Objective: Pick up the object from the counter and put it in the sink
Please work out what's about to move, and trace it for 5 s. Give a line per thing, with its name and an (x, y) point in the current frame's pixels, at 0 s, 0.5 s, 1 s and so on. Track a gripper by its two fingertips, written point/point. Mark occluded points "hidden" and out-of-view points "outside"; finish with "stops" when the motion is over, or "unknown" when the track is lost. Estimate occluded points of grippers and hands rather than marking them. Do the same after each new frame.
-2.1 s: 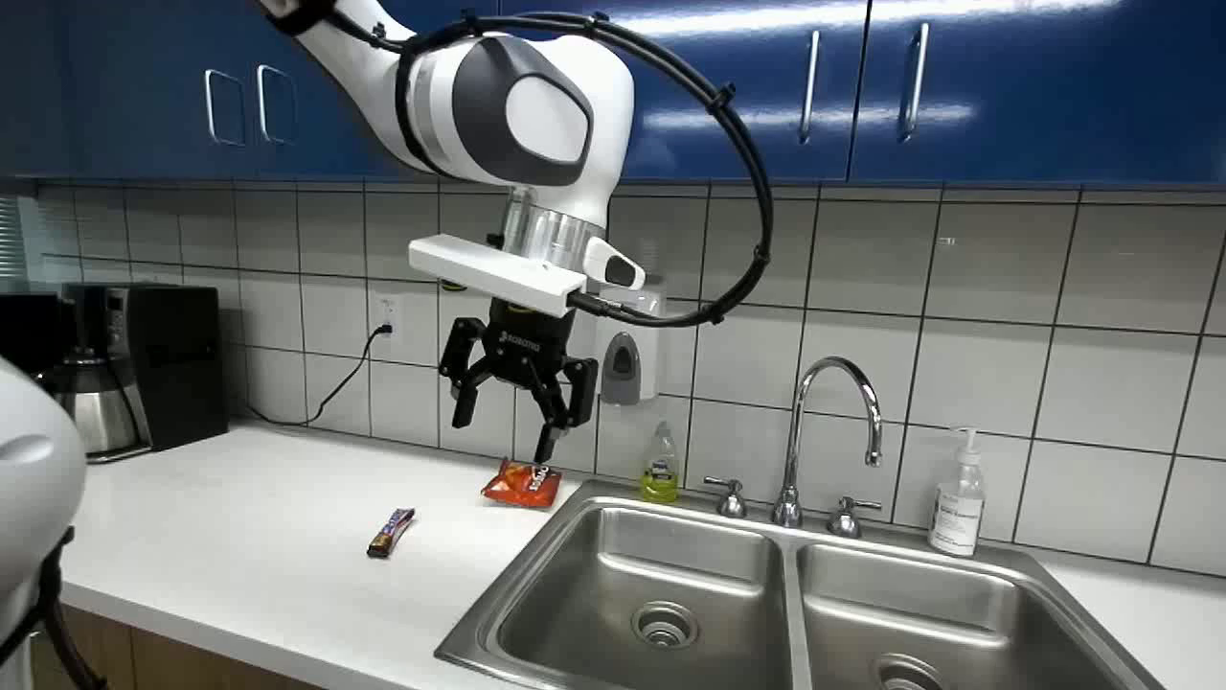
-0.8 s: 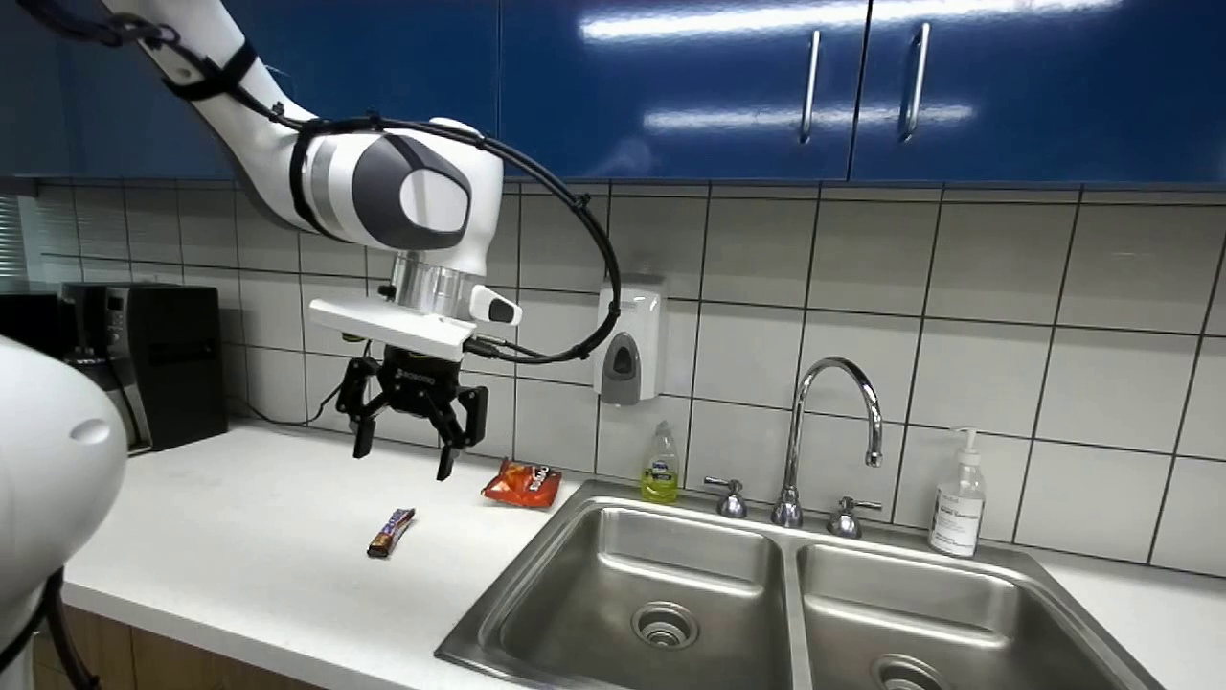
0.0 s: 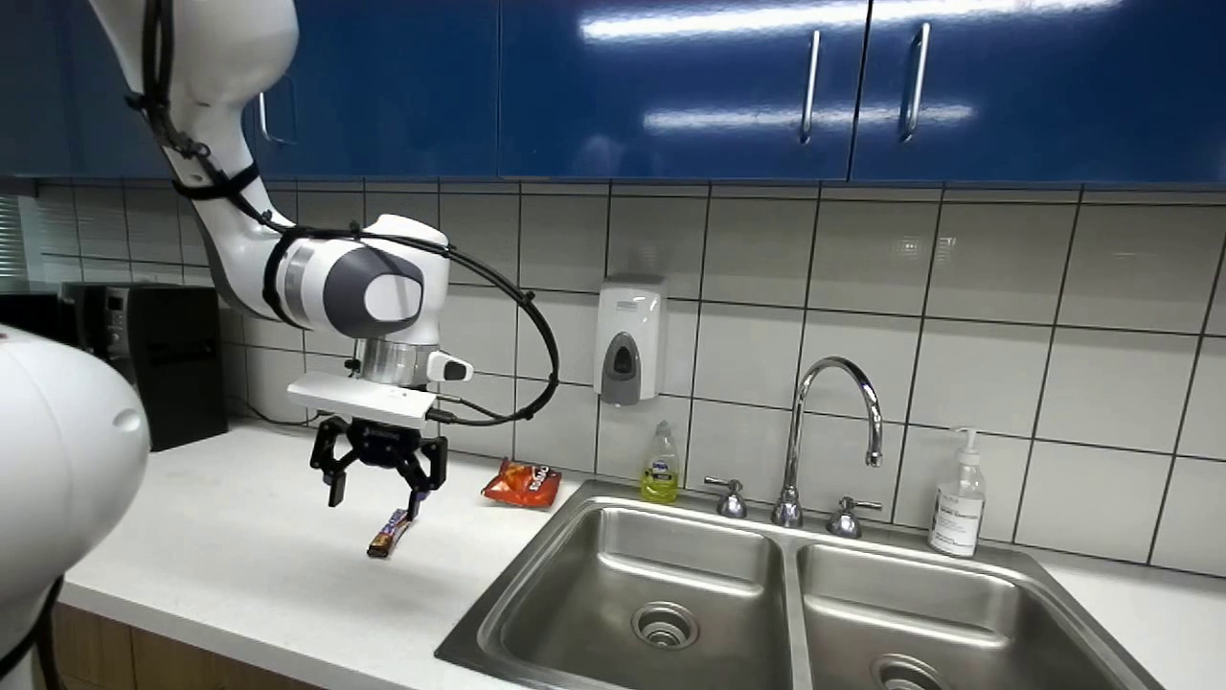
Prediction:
gripper: (411, 515)/(338, 505) (405, 518)/(338, 510) (404, 525)/(341, 518) (405, 525)/(344, 518) (405, 527)/(343, 520) (391, 527)/(328, 520) (395, 528)/(332, 525) (401, 529)/(341, 526) (405, 531)/(347, 528) (408, 530)/(351, 526) (405, 531)/(357, 528)

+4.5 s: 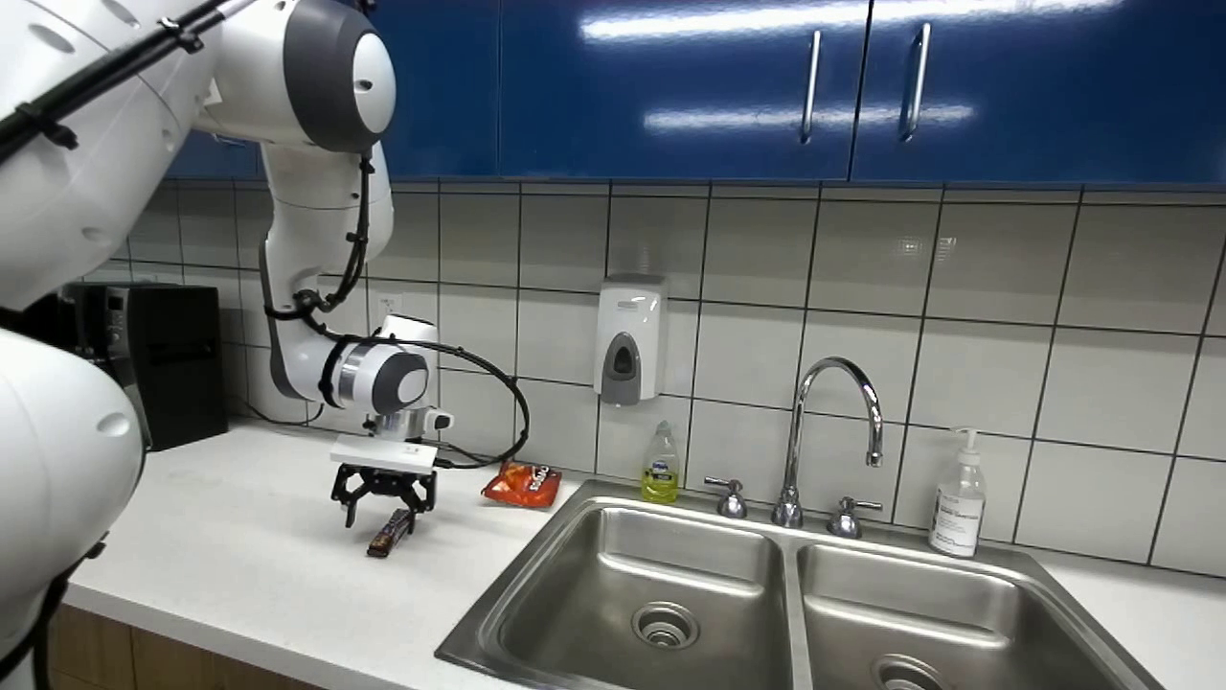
Snickers candy bar: (391, 533) (387, 533) (384, 533) (380, 533) (381, 518) (409, 509) (448, 503) (488, 503) (521, 507) (555, 517) (587, 530)
gripper: (408, 529)/(351, 526) (404, 532)/(358, 528) (386, 537)/(372, 536) (384, 536)/(374, 535) (384, 523)/(374, 522) (398, 507)/(389, 506) (446, 503)/(437, 501) (492, 507)/(483, 504) (524, 512)/(516, 508) (557, 520)/(550, 514) (591, 535)/(584, 529)

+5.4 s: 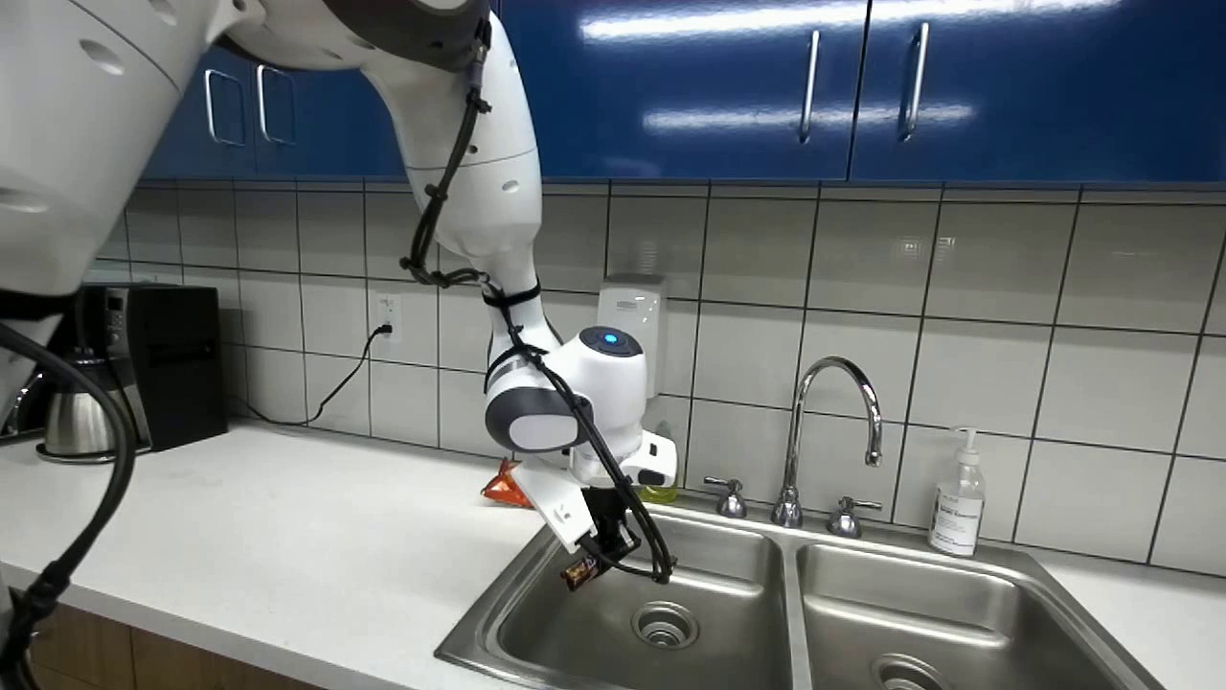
Snickers candy bar: (600, 560) (606, 596) (609, 627) (611, 639) (609, 648) stops
gripper: (602, 566)/(595, 559) (608, 604)/(601, 596) (610, 634)/(604, 626) (613, 645)/(605, 638) (610, 656)/(603, 650) (623, 656)/(598, 636) (631, 650)/(589, 618) (633, 637)/(591, 607) (645, 623)/(603, 594) (651, 608)/(609, 579) (645, 605)/(601, 576)

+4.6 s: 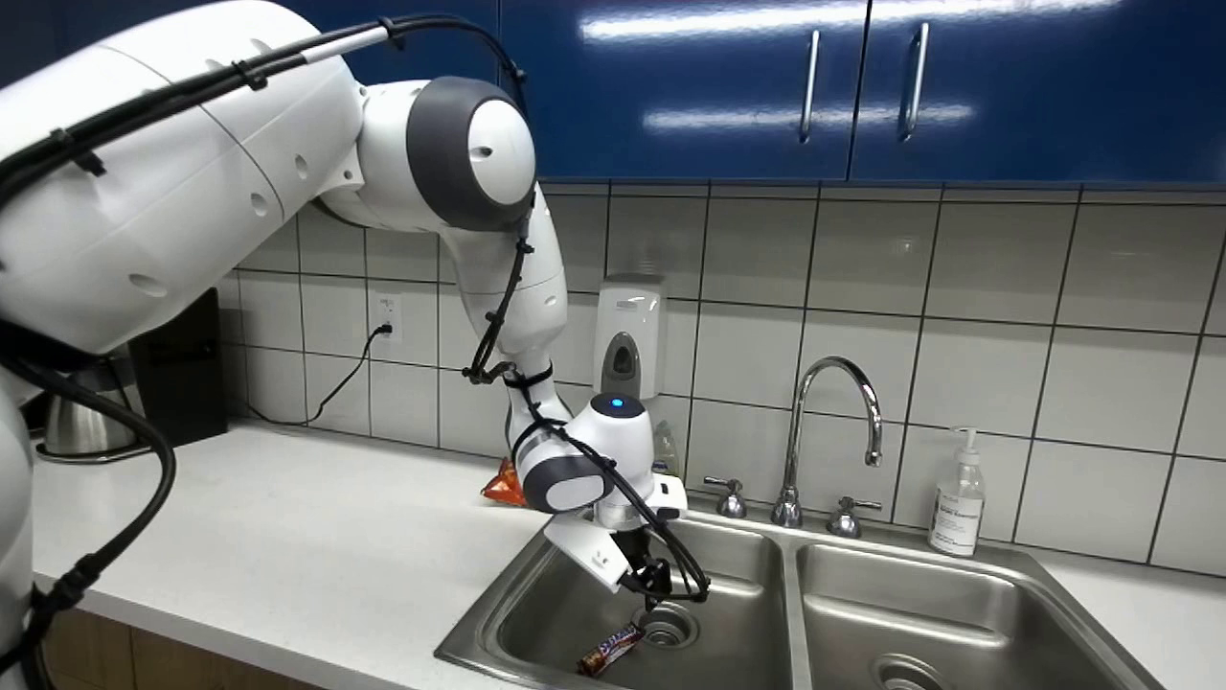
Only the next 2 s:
gripper: (651, 607)/(608, 578) (641, 604)/(597, 576) (614, 592)/(565, 569) (578, 584)/(523, 569) (531, 572)/(468, 564)

